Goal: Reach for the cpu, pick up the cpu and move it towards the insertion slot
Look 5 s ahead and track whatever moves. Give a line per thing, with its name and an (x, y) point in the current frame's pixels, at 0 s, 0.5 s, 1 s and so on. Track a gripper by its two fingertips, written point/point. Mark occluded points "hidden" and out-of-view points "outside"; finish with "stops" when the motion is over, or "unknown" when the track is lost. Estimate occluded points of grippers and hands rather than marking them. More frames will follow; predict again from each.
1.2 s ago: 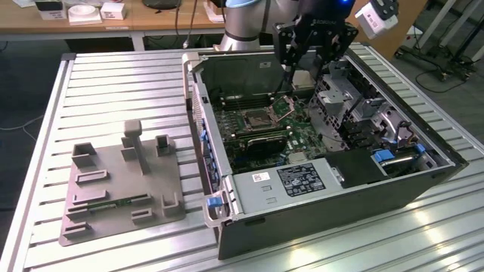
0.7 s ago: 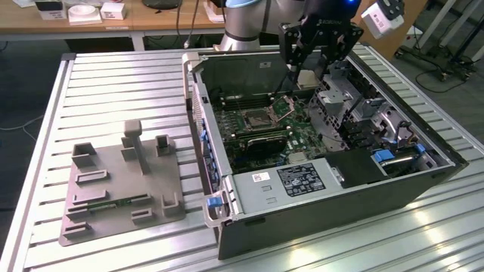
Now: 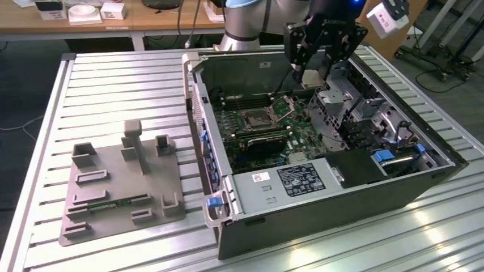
square silver CPU: (312, 78) (316, 78) (320, 78) (323, 77) (326, 77) (325, 77) (322, 76) (318, 75) (314, 73) (310, 72) (305, 69)
black two-finger gripper: (298, 82)/(323, 79) (302, 81)/(327, 79) (306, 81)/(331, 78) (309, 81)/(334, 78) (312, 80)/(337, 78) (311, 80)/(336, 78) (309, 79)/(334, 77) (305, 78)/(330, 76) (301, 76)/(326, 74) (297, 75)/(322, 73) (292, 72)/(316, 70)

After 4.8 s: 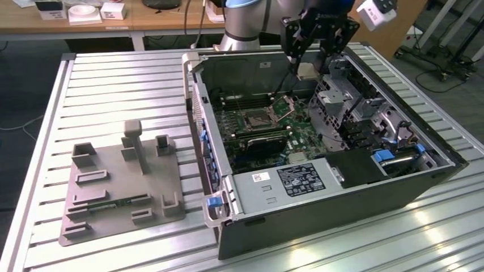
square silver CPU: (307, 71) (303, 67) (299, 64) (298, 63) (294, 62) (289, 60) (284, 58) (280, 56) stops
black two-finger gripper: (294, 74)/(319, 72) (290, 70)/(314, 68) (286, 66)/(310, 65) (285, 66)/(309, 64) (282, 65)/(305, 63) (277, 63)/(300, 61) (272, 61)/(294, 59) (268, 59)/(290, 58) stops

